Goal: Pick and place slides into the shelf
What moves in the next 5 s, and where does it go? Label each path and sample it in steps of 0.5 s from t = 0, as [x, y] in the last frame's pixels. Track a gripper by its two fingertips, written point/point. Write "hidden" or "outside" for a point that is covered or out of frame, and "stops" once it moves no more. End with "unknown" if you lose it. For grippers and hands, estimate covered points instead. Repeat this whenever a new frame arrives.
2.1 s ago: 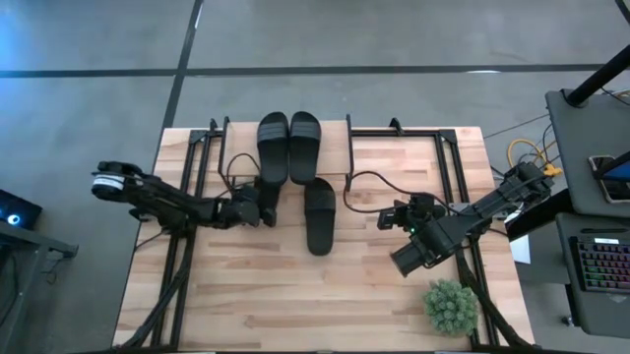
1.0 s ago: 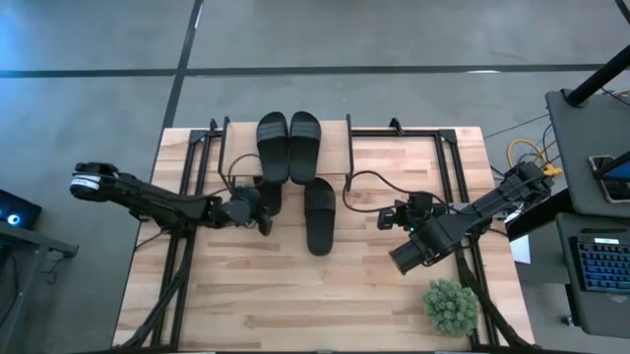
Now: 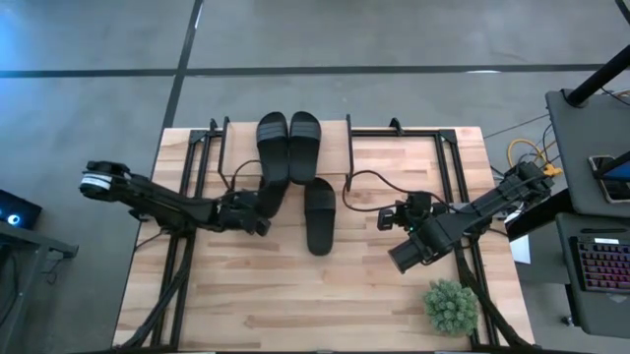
robot's left gripper: [266, 206]/[266, 207] [273, 203]/[273, 203] [264, 211]/[264, 211] [270, 211]/[270, 211] [272, 198]/[272, 199] [275, 206]/[276, 206] [269, 220]/[269, 221] [272, 215]/[273, 215] [280, 214]/[280, 214] [269, 232]/[269, 232] [260, 231]/[260, 232]
robot's right gripper: [397, 202]/[397, 202] [396, 199]/[396, 199] [396, 202]/[396, 202] [396, 202]/[396, 202] [395, 202]/[395, 202] [395, 203]/[395, 203] [395, 203]/[395, 203] [396, 204]/[396, 204] [395, 207]/[395, 207] [355, 241]/[355, 241] [326, 261]/[326, 261]

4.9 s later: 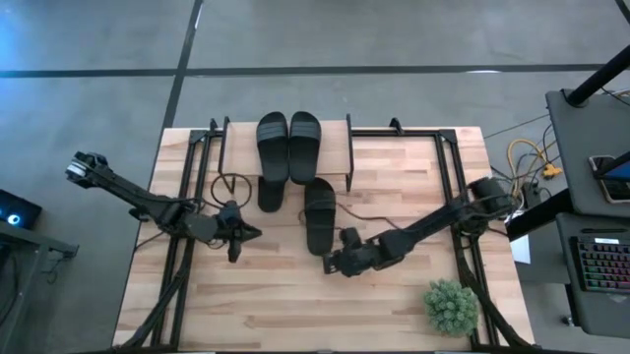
black slide sandal: [319, 216] [318, 204] [317, 197] [317, 191] [316, 185] [313, 180] [310, 176] stops
robot's right gripper: [329, 260]/[329, 260] [324, 248]/[324, 248] [327, 221]/[327, 221] [327, 222]/[327, 222] [322, 215]/[322, 215] [329, 214]/[329, 214] [323, 201]/[323, 201] [341, 200]/[341, 200] [331, 200]/[331, 200] [317, 198]/[317, 198] [322, 201]/[322, 201]

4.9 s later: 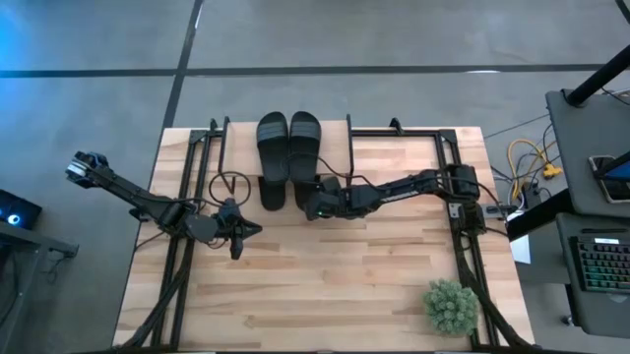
robot's left gripper: [261, 227]/[261, 228] [261, 227]/[261, 228] [261, 228]/[261, 228] [265, 226]/[266, 227] [274, 209]/[274, 209] [277, 207]/[278, 208] [271, 202]/[271, 203] [266, 203]/[266, 203] [268, 204]/[269, 204] [272, 204]/[273, 205] [254, 206]/[254, 207]
robot's right gripper: [321, 199]/[321, 199] [315, 206]/[315, 206] [320, 203]/[320, 203] [321, 213]/[321, 213] [336, 211]/[336, 211] [337, 212]/[337, 212] [337, 212]/[337, 212] [337, 212]/[337, 212] [337, 212]/[337, 212] [329, 209]/[329, 209] [325, 162]/[325, 162]

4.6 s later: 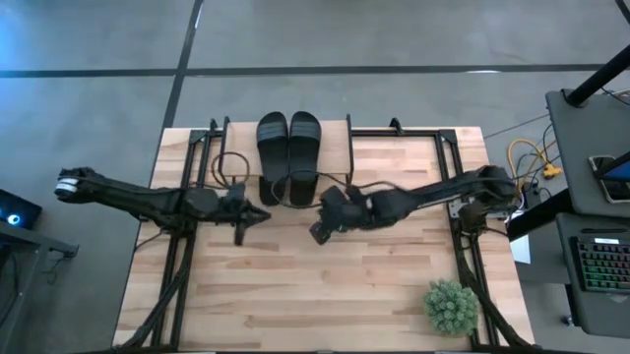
robot's left gripper: [270, 212]/[270, 212] [252, 205]/[252, 206] [244, 199]/[243, 199] [249, 194]/[249, 195] [252, 199]/[251, 199] [243, 210]/[243, 211] [247, 207]/[247, 207] stops
robot's right gripper: [321, 210]/[321, 210] [334, 153]/[334, 153] [361, 149]/[361, 149] [375, 161]/[375, 161] [396, 176]/[396, 176] [400, 195]/[400, 195] [395, 200]/[395, 200] [392, 198]/[392, 198] [392, 200]/[392, 200] stops

